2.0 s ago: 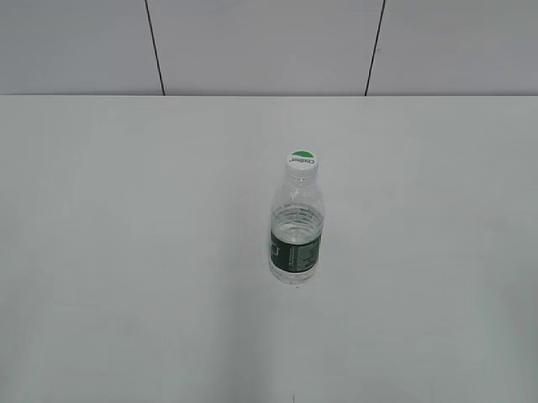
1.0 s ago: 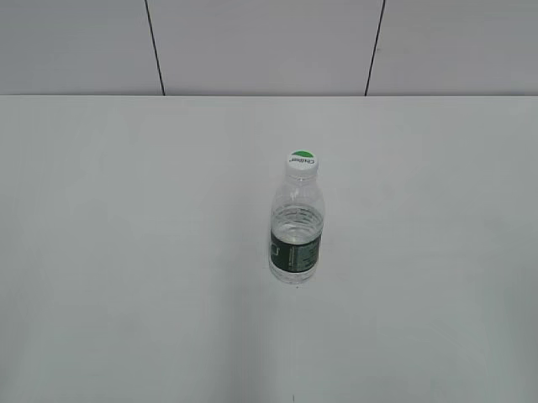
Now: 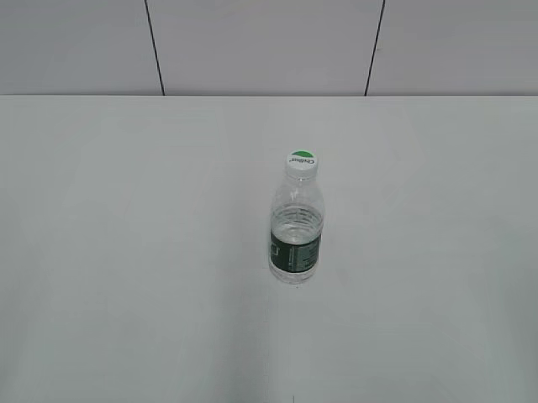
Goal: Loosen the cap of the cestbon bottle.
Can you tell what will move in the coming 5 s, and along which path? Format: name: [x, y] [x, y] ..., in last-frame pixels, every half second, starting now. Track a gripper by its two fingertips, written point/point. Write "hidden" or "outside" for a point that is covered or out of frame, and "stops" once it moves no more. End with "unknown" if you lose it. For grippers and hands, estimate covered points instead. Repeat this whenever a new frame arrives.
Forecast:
robot's left gripper: outside outside outside outside outside outside outside outside/[13, 155] [82, 157]/[112, 177] [158, 201]/[171, 229] [226, 215]/[233, 253]

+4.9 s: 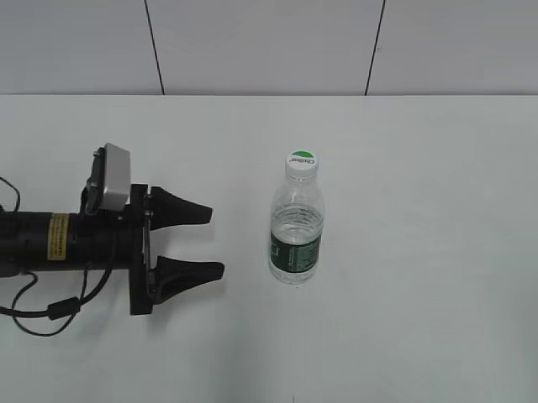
robot's left gripper: [217, 222]/[223, 262] [264, 209]/[273, 246] [305, 217]/[313, 256] [306, 222]/[314, 256] [306, 224]/[312, 248] stops
robot's right gripper: outside outside outside outside outside outside outside outside [454, 105]/[492, 103] [298, 136]/[334, 126] [283, 174]/[318, 162]

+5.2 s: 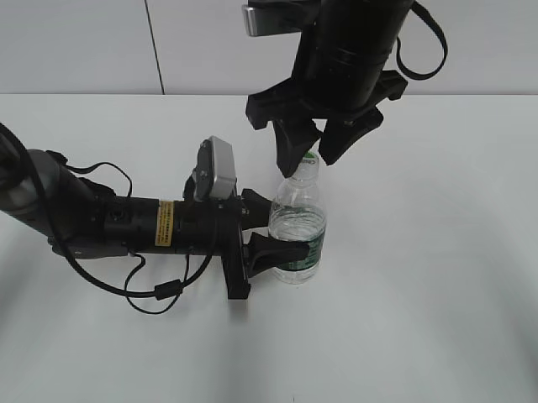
white and green bottle cap: [303, 164] [303, 165] [303, 165] [303, 165] [300, 156] [286, 123] [293, 98] [345, 97] [423, 169] [420, 233] [405, 253]
robot's right gripper: [283, 174]/[318, 162] [283, 181]/[317, 168] [288, 181]/[312, 170] [303, 186]/[303, 163] [313, 181]/[295, 160] [290, 138]/[273, 116] [273, 118]/[290, 101] [310, 99]/[336, 91] [440, 193]/[466, 187] [398, 236]/[422, 232] [390, 263]/[412, 260]

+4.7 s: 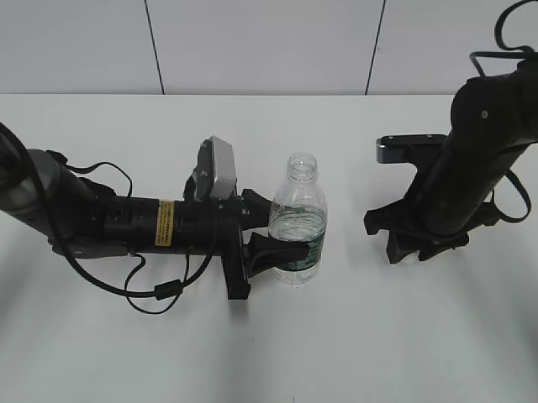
robot's left gripper: [307, 226]/[312, 250] [307, 226]/[312, 250] [304, 222]/[312, 255] [265, 221]/[270, 257] [215, 144]/[228, 181] [73, 114]/[107, 143] [29, 173]/[68, 195] outside/[21, 178] outside/[15, 192] outside outside
robot's right gripper: [393, 260]/[415, 256] [384, 263]/[417, 258] [378, 263]/[423, 257] [378, 263]/[423, 257] [384, 195]/[430, 186] [401, 132]/[449, 117] [427, 86]/[480, 71] [498, 125]/outside [503, 102]/outside outside outside

